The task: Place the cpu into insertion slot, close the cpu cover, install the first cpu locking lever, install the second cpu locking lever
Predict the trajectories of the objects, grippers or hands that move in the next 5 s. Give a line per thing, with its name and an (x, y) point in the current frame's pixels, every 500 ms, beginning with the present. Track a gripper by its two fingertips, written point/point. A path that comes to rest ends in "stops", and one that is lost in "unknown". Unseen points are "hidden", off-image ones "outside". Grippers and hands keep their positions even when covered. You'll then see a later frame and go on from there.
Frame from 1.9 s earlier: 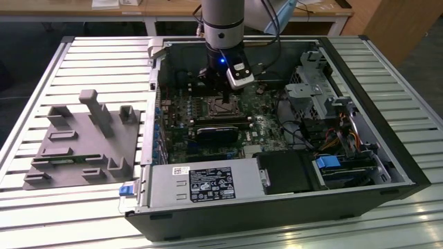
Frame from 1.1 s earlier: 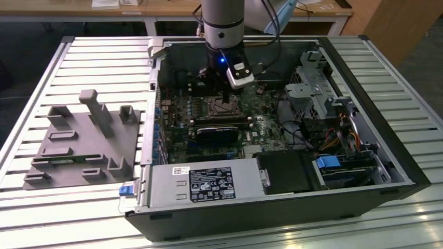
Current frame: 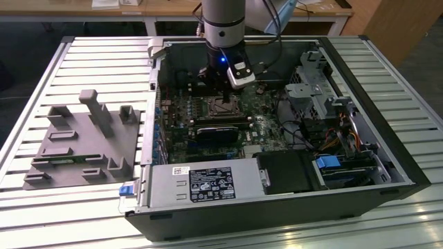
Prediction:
metal cpu locking lever: (233, 108) (233, 108) (233, 109) (233, 109) (232, 110) (231, 111) (230, 111) (228, 112) (227, 113) stops
gripper: (227, 104)/(227, 104) (228, 107)/(228, 107) (228, 109)/(228, 109) (229, 111)/(229, 111) (229, 112)/(229, 112) (228, 113)/(228, 113) (226, 114)/(225, 114) (224, 116)/(223, 116) (222, 117)/(222, 117) stops

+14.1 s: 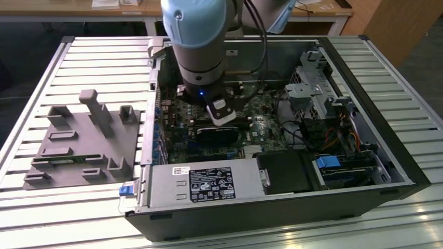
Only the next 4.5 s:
gripper: (209, 112)/(209, 112) (213, 113)/(212, 113) (218, 113)/(218, 113) (222, 115)/(222, 115) (224, 116)/(223, 116) (224, 113)/(224, 113) (225, 110)/(225, 110) (227, 108)/(227, 108) (227, 105)/(226, 105) (226, 104)/(226, 104)

